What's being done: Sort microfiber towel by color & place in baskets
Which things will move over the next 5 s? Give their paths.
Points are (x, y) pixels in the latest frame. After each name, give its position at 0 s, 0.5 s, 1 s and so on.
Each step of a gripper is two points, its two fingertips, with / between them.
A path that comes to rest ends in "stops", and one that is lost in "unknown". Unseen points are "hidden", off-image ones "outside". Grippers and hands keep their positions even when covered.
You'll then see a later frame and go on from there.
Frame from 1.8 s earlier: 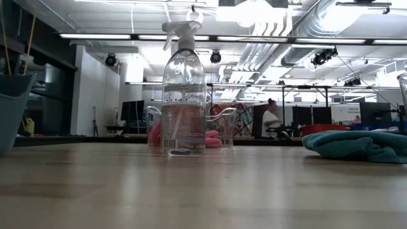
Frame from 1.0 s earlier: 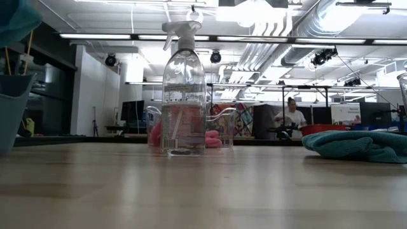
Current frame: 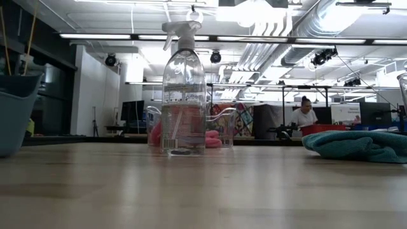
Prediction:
teal microfiber towel: (359, 146) (359, 146) (359, 146) (359, 146) (359, 147) (338, 141) hidden hidden hidden hidden hidden
robot's right gripper: outside outside outside (282, 40)/(291, 44) (328, 135)/(348, 132) (329, 157)/(343, 155) outside outside outside outside outside

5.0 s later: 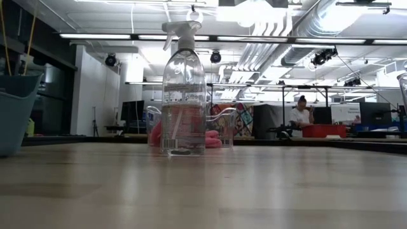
robot's left gripper: outside outside outside outside outside outside (127, 24)/(127, 24) (123, 48)/(123, 48) stops
robot's right gripper: outside outside outside outside outside outside outside outside (257, 13)/(257, 13) (281, 54)/(281, 54) (304, 60)/(304, 60)

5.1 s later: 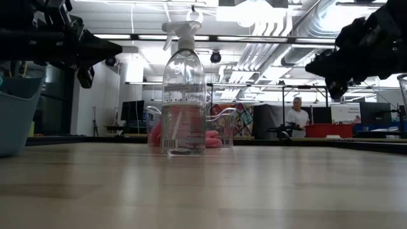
robot's left gripper: (123, 50)/(123, 50) (119, 47)/(119, 47) (106, 49)/(106, 49) (106, 54)/(106, 53) (106, 55)/(106, 55) stops
robot's right gripper: (304, 68)/(304, 68) (314, 80)/(314, 80) (319, 50)/(319, 51) (320, 55)/(320, 55) stops

